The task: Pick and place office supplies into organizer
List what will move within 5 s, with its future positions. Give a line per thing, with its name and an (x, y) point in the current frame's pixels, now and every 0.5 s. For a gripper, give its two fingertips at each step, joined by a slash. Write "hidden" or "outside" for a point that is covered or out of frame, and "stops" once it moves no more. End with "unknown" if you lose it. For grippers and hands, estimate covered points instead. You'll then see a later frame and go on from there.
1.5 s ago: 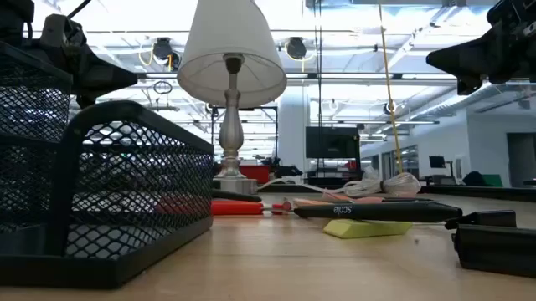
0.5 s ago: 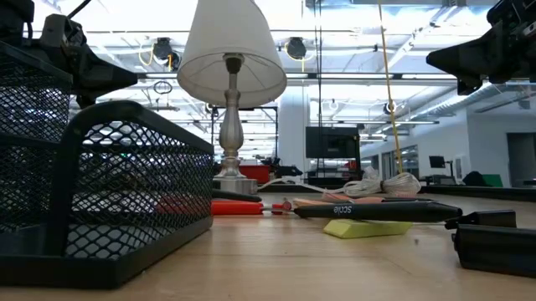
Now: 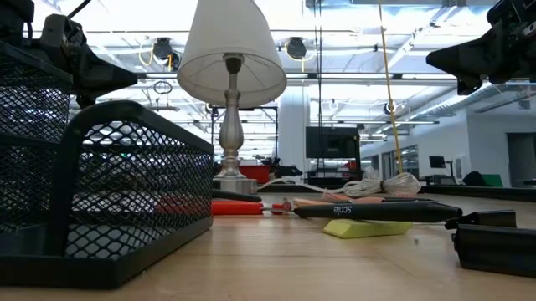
robot's left gripper: (140, 81)/(140, 79) (140, 81)/(140, 79) (140, 81)/(140, 79) (140, 81)/(140, 79) (140, 81)/(140, 79) (140, 81)/(140, 79) (140, 81)/(140, 79) (140, 81)/(140, 79) (140, 81)/(140, 79) (141, 61)/(140, 58) (139, 55)/(138, 52)
robot's right gripper: (429, 53)/(428, 54) (429, 53)/(428, 54) (429, 53)/(428, 54) (429, 53)/(428, 54) (429, 53)/(428, 54) (429, 53)/(428, 54) (429, 50)/(428, 52) (429, 42)/(428, 44) (432, 22)/(431, 24) (403, 42)/(402, 44) (351, 109)/(355, 114)

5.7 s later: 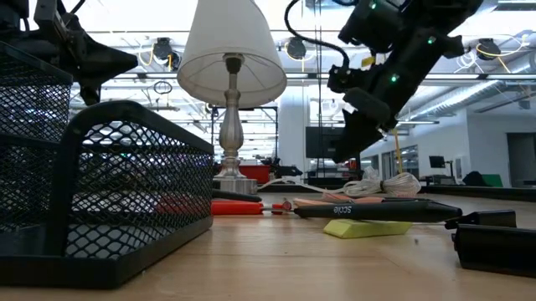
black pen: (379, 201) (379, 201) (379, 201) (379, 201) (347, 187) (296, 126) (277, 81) (269, 64) (266, 53) (265, 43) (265, 41)
robot's left gripper: (141, 64)/(140, 61) (141, 64)/(140, 61) (141, 64)/(140, 61) (141, 64)/(140, 61) (141, 64)/(140, 61) (141, 64)/(140, 61) (140, 57)/(139, 53) (155, 59)/(153, 56) (201, 67)/(197, 54) (236, 36)/(231, 19) (266, 33)/(262, 15)
robot's right gripper: (336, 159)/(341, 158) (339, 190)/(344, 186) (343, 198)/(348, 195) (341, 196)/(341, 196) (305, 172)/(306, 172) (258, 96)/(258, 98) (248, 44)/(249, 46) (248, 24)/(249, 27) (249, 19)/(249, 22) (251, 7)/(251, 9) (251, 7)/(251, 10)

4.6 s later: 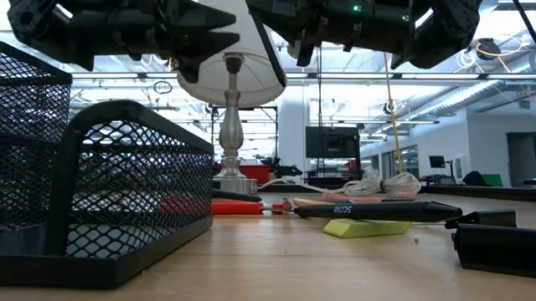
black pen: (265, 41) (265, 42) (265, 41) (266, 40) (266, 42) (266, 45) (258, 48) (210, 32) (162, 16) hidden hidden
robot's left gripper: (240, 37)/(235, 20) (267, 29)/(264, 11) (268, 30)/(266, 14) (262, 48)/(259, 30) (265, 45)/(267, 30) (267, 41)/(267, 36) (265, 45)/(265, 43) (255, 43)/(254, 39) outside outside outside
robot's right gripper: (251, 5)/(252, 8) (251, 8)/(251, 11) (250, 6)/(250, 9) (250, 7)/(250, 11) (249, 5)/(250, 8) (249, 9)/(249, 12) (247, 14)/(248, 24) (304, 9)/(302, 22) (344, 40)/(342, 50) (344, 33)/(342, 43) (345, 32)/(342, 42)

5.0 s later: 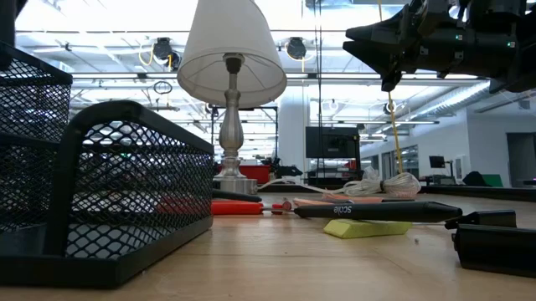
black pen: hidden hidden hidden (2, 92) (1, 96) (1, 100) (0, 105) stops
robot's left gripper: outside outside outside outside outside (139, 35)/(138, 29) (182, 49)/(183, 42) (218, 102)/(222, 95) (232, 131)/(236, 124) (235, 159)/(242, 157) (240, 155)/(268, 145)
robot's right gripper: (345, 32)/(342, 42) (344, 31)/(342, 42) (344, 31)/(342, 42) (344, 31)/(342, 42) (335, 51)/(334, 60) (302, 68)/(299, 73) (299, 91)/(298, 95) (356, 77)/(346, 85) (409, 40)/(397, 52) (410, 50)/(398, 62) (411, 60)/(399, 72)

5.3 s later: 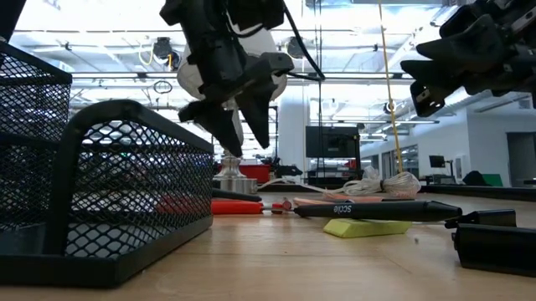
black pen: (218, 193) (218, 193) (219, 193) (223, 191) (223, 171) (189, 28) (123, 57) (56, 85) hidden hidden hidden
robot's left gripper: (242, 159)/(266, 150) (242, 191)/(262, 187) (239, 205)/(256, 205) (247, 203)/(249, 203) (255, 168)/(257, 168) (233, 0)/outside outside outside outside (157, 29)/(160, 24) (183, 95)/(201, 85)
robot's right gripper: (418, 55)/(405, 69) (435, 51)/(419, 66) (433, 52)/(417, 67) (435, 53)/(419, 68) (435, 58)/(420, 73) (435, 63)/(419, 78) (430, 67)/(416, 81) (426, 67)/(413, 81) (427, 68)/(413, 82) (427, 70)/(414, 85) (420, 95)/(409, 108)

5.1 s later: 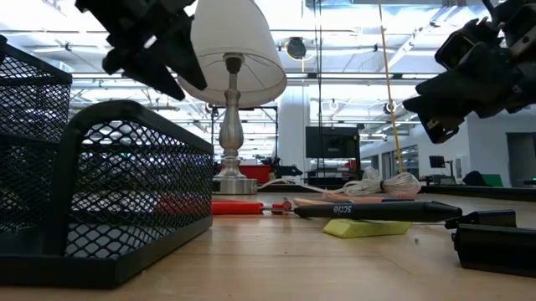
pink rubber bands: (353, 199) (353, 199) (353, 199) (353, 199) (353, 199) (353, 199) (353, 199) (346, 199) (337, 198) stops
robot's left gripper: (187, 98)/(206, 87) (199, 89)/(217, 79) (198, 89)/(217, 78) (199, 89)/(217, 79) (203, 86)/(221, 75) (205, 83)/(223, 69) (211, 72)/(228, 54) (213, 71)/(229, 51) (212, 72)/(228, 51) (212, 72)/(228, 51) (212, 69)/(227, 46)
robot's right gripper: (418, 94)/(408, 107) (431, 83)/(417, 96) (440, 125)/(421, 127) (424, 159)/(409, 150) (418, 197)/(403, 184) (422, 202)/(407, 188) (421, 209)/(404, 194) (409, 221)/(395, 208) (387, 201)/(387, 201) (417, 214)/(406, 204) (417, 217)/(397, 200)

